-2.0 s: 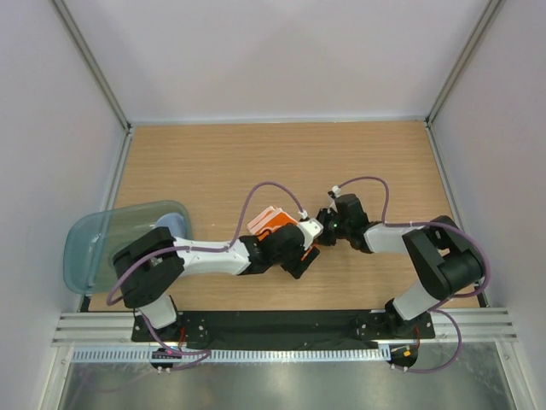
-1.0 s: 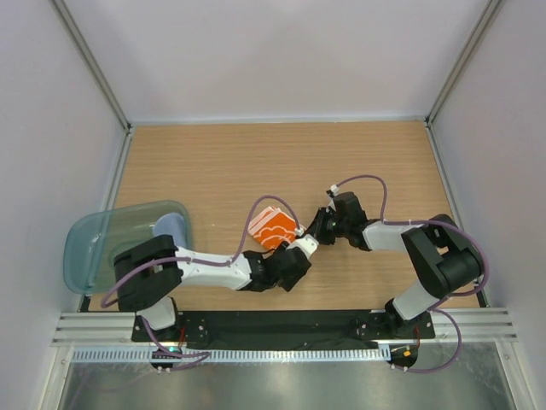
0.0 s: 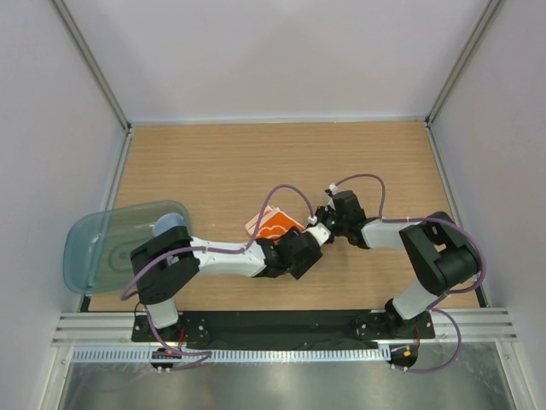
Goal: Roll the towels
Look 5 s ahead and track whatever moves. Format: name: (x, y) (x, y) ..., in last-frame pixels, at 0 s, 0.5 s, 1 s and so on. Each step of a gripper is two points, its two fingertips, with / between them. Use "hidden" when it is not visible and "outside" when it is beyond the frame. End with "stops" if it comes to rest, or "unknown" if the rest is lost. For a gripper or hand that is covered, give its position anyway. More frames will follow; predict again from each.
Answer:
orange floral towel: (281, 235) (281, 238) (282, 242) (281, 243) (279, 241) (274, 238) stops
robot's left gripper: (288, 250)/(302, 264) (293, 258)/(294, 259) (292, 268)/(292, 268) (292, 265)/(293, 265) (283, 256)/(283, 256) (277, 252)/(278, 252) (275, 252)/(275, 252) (275, 253)/(276, 251) (258, 246)/(261, 245) (254, 241)/(262, 242) (278, 248)/(290, 256)
robot's right gripper: (299, 237)/(300, 238) (299, 237)/(299, 238) (306, 227)/(312, 230) (328, 210)/(337, 213) (319, 233)/(328, 237) (296, 239)/(308, 244) (284, 236)/(296, 241) (280, 237)/(285, 239) (278, 238)/(282, 239) (285, 238)/(289, 239) (288, 240)/(292, 241)

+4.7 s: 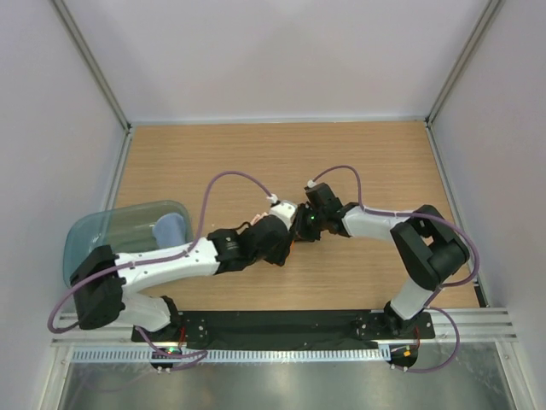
orange floral towel: (270, 237) (270, 237) (269, 238) (268, 239) (268, 239) (267, 240) (264, 240) (262, 240) (265, 239) (276, 241) (289, 245)
robot's left gripper: (276, 244)/(288, 250) (277, 250)/(289, 258) (278, 254)/(288, 260) (282, 255)/(283, 256) (281, 261)/(281, 261) (273, 246)/(274, 246) (268, 249)/(268, 249) (266, 247)/(267, 247) (263, 248)/(268, 244) (266, 239)/(282, 239) (288, 252)/(306, 264)
robot's right gripper: (287, 238)/(291, 240) (289, 240)/(292, 241) (287, 238)/(291, 239) (288, 235)/(298, 238) (311, 221)/(326, 228) (309, 223)/(324, 232) (284, 231)/(298, 239) (270, 232)/(281, 237) (269, 233)/(273, 235) (292, 237)/(297, 239) (297, 240)/(302, 241)

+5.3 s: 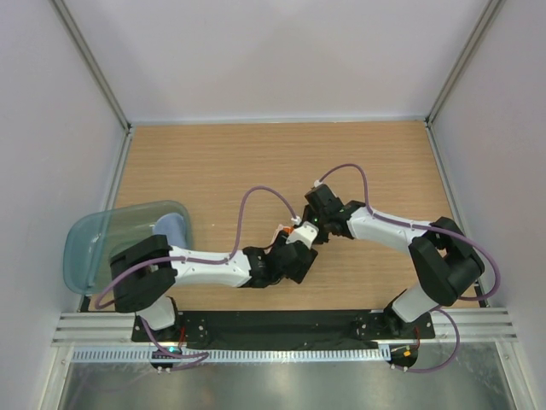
orange floral towel: (290, 246) (290, 246) (292, 247) (293, 247) (291, 247) (289, 247) (287, 245) (287, 239) (296, 222) (299, 216) (296, 210)
robot's left gripper: (285, 254)/(304, 266) (287, 258)/(293, 262) (290, 261)/(292, 262) (291, 261)/(292, 261) (289, 261)/(290, 261) (287, 259)/(288, 259) (285, 258)/(285, 258) (279, 257)/(286, 253) (279, 227)/(292, 226) (290, 226)/(297, 225) (296, 220)/(296, 220)
robot's right gripper: (298, 240)/(302, 241) (294, 239)/(304, 241) (305, 212)/(322, 219) (308, 227)/(323, 235) (300, 238)/(313, 246) (289, 241)/(301, 248) (284, 243)/(289, 247) (285, 234)/(290, 237) (293, 217)/(298, 218) (296, 213)/(300, 216) (293, 207)/(296, 209)

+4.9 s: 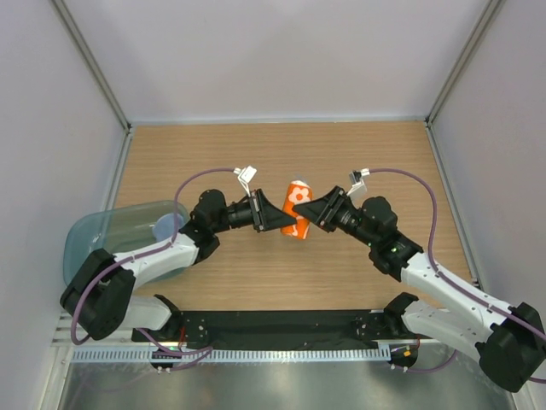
orange floral towel: (297, 210) (294, 208) (274, 199) (200, 182) (122, 217) (114, 216) (106, 230) (146, 242) (150, 237) stops
robot's left gripper: (295, 221)/(297, 221) (294, 219)/(294, 219) (273, 210)/(273, 210) (202, 191)/(203, 190) (131, 220)/(132, 219) (118, 216)/(119, 216) (110, 237)/(112, 237) (149, 242)/(150, 241) (164, 233)/(165, 232) (159, 234)/(162, 232) (148, 238)/(160, 232)
robot's right gripper: (293, 207)/(296, 209) (292, 206)/(294, 208) (287, 197)/(296, 203) (298, 203)/(317, 210) (297, 207)/(317, 213) (292, 224)/(311, 230) (289, 236)/(307, 241) (296, 245)/(316, 250) (298, 243)/(319, 248) (297, 244)/(319, 249) (294, 240)/(316, 245)

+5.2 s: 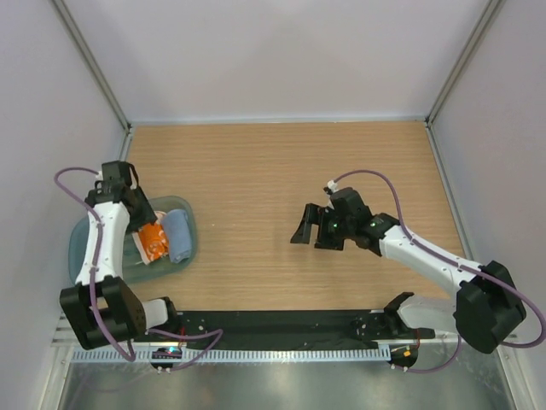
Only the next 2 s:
robot's left gripper: (140, 229)/(152, 222) (130, 204)/(161, 189) (131, 202)/(160, 188) (125, 211)/(149, 194) (139, 214)/(163, 200)
robot's right gripper: (292, 240)/(314, 245) (258, 233)/(279, 229) (253, 228)/(274, 218) stops

